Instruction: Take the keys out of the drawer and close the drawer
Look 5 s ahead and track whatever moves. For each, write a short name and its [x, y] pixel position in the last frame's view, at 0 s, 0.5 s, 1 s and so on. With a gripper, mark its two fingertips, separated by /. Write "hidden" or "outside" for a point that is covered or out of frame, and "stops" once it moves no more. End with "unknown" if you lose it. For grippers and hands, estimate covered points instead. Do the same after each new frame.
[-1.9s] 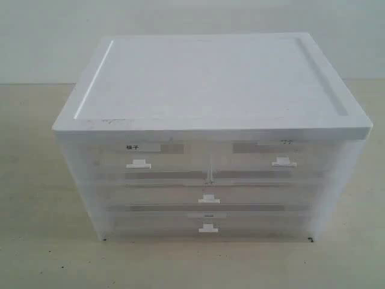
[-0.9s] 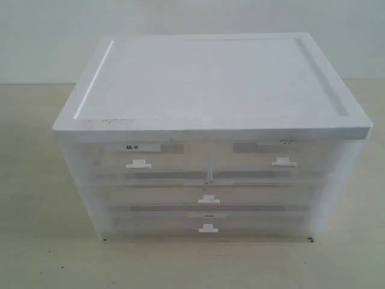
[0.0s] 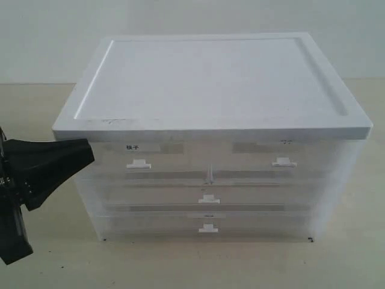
robot's left gripper: [93, 148]/[94, 150] [93, 147]/[94, 149] [94, 151]/[95, 153] [94, 151]/[96, 153] [94, 151]/[96, 153] [94, 151]/[96, 153] [95, 153]/[97, 156] [96, 156]/[97, 158] [97, 156]/[98, 159] [97, 158]/[98, 161] [98, 159]/[99, 162]
robot's right gripper: outside outside [278, 113]/[285, 95] [281, 202]/[277, 176] [293, 203]/[289, 180] [285, 176]/[285, 153] [281, 178]/[281, 155] [286, 179]/[284, 157] [283, 177]/[283, 158] [281, 174]/[281, 159] [284, 167]/[284, 158]

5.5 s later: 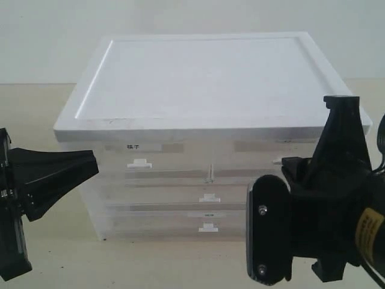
white plastic drawer cabinet: [211, 132] [211, 132] [211, 132] [211, 132] [211, 132] [212, 130] [214, 128] [214, 128] [215, 127] [215, 127] [217, 125]
small clear plastic drawer: [273, 128] [273, 128] [273, 128] [273, 128] [273, 128] [274, 126] [275, 122] [276, 121] [276, 120] [276, 119] [277, 117]
robot's right gripper: [288, 163]/[288, 163] [289, 179]/[292, 150] [275, 190]/[277, 161] [276, 185]/[278, 156] [278, 183]/[280, 154] [273, 171]/[276, 144] [280, 156]/[280, 155] [287, 174]/[287, 174] [293, 171]/[297, 148] [287, 164]/[290, 143] [293, 149]/[294, 147]

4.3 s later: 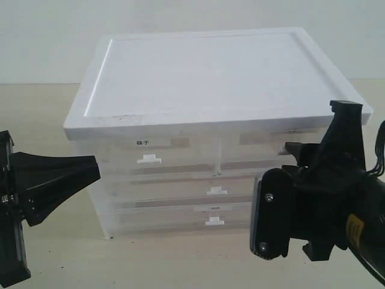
small clear plastic drawer: [276, 120] [277, 118] [282, 126] [290, 143] [294, 151] stops
robot's right gripper: [288, 165]/[291, 143] [292, 152]/[293, 145] [297, 158]/[297, 157] [307, 187]/[307, 185] [299, 228]/[299, 227] [264, 226]/[271, 204] outside outside outside outside outside

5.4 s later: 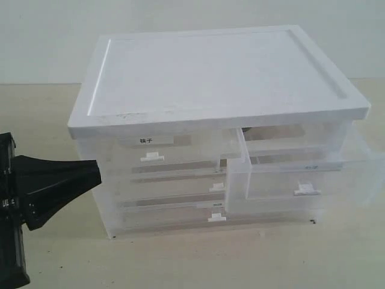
white plastic drawer cabinet: [217, 125] [217, 125] [217, 125] [217, 125] [217, 126] [222, 130] [226, 133] [228, 135] [223, 129] stops
small clear plastic drawer: [292, 151] [292, 151] [292, 151] [292, 151] [294, 153] [304, 166] [313, 179] [318, 194] [307, 212] [304, 222] [305, 225]
bunch of keys with blue fob: [253, 116] [253, 116] hidden hidden hidden hidden hidden [271, 139] [265, 153] [265, 158] [265, 158]
robot's left gripper: [101, 169]/[102, 172] [101, 171]/[102, 174] [101, 171]/[102, 174] [101, 171]/[102, 174] [102, 172]/[103, 175] [102, 172]/[103, 175] [116, 185]/[116, 188] [135, 153]/[136, 155] [134, 149]/[136, 151] stops
robot's right gripper: outside outside outside [300, 146]/[304, 106] [320, 201]/[312, 162] [320, 186]/[320, 183] [361, 216]/[360, 213] [338, 240]/[337, 237] [324, 273]/[323, 269] outside/[327, 235] [294, 206]/[314, 165]

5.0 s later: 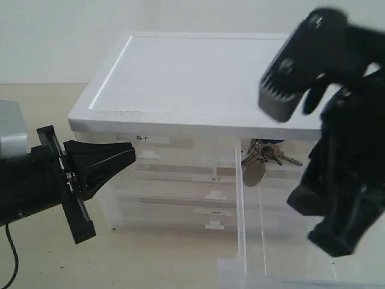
white plastic drawer cabinet: [223, 129] [228, 124] [229, 123] [229, 122] [230, 121] [231, 120] stops
small clear plastic drawer: [305, 225] [317, 207] [316, 207] [318, 205] [320, 203] [322, 202] [322, 202] [322, 202] [323, 201] [324, 197] [324, 196]
bunch of keys with blue fob: [265, 158] [271, 141] [270, 141] [272, 142] [273, 142] [275, 142] [275, 142] [275, 143] [277, 146] stops
robot's left gripper: [134, 149]/[136, 151] [135, 149]/[136, 151] [136, 150]/[137, 152] [136, 151]/[137, 153] [136, 152]/[138, 154] [137, 153]/[138, 155] [137, 154]/[138, 156] [138, 155]/[139, 157] [138, 155]/[139, 157] [139, 157]/[140, 159] [139, 158]/[140, 160]
robot's right gripper: [294, 206]/[314, 165] [258, 175]/[287, 149] [263, 166]/[264, 164] [278, 140]/[278, 140] [265, 157]/[265, 156] [290, 147]/[291, 147] [274, 140]/[275, 140] [265, 157]/[265, 157] [277, 167]/[278, 166] [268, 150]/[268, 150] [302, 153]/[302, 152]

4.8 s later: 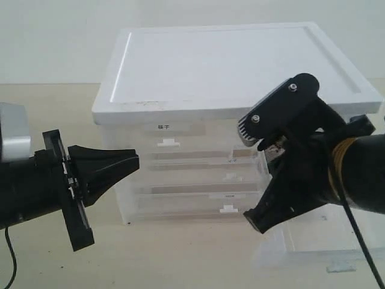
white plastic drawer cabinet: [232, 117] [232, 117] [232, 117] [232, 117] [232, 117] [232, 117] [232, 117] [232, 117] [232, 117] [239, 111] [241, 107]
small clear plastic drawer: [324, 196] [324, 196] [314, 202] [315, 203] [315, 203] [314, 204] [314, 204] [315, 204] [313, 203] [326, 164] [330, 155]
bunch of keys with blue fob: [279, 145] [279, 143] [277, 151] [279, 153] [279, 151] [280, 154] [282, 156] [282, 156] [282, 157] [291, 134] [292, 128]
robot's left gripper: [139, 157]/[140, 159] [139, 158]/[140, 160] [140, 160]/[141, 162] [140, 161]/[141, 163] [140, 161]/[141, 163] [141, 161]/[142, 163] [167, 190]/[168, 193] outside [289, 287]/outside [318, 215]/[319, 219] [327, 196]/[329, 200]
robot's right gripper: [275, 169]/[275, 169] [294, 150]/[313, 132] [287, 153]/[300, 140] [305, 167]/[305, 166] [271, 158]/[303, 132] [286, 144]/[288, 142] [308, 86]/[309, 86] [367, 43]/[367, 43] [358, 50]/[359, 49] [372, 42]/[373, 42] outside

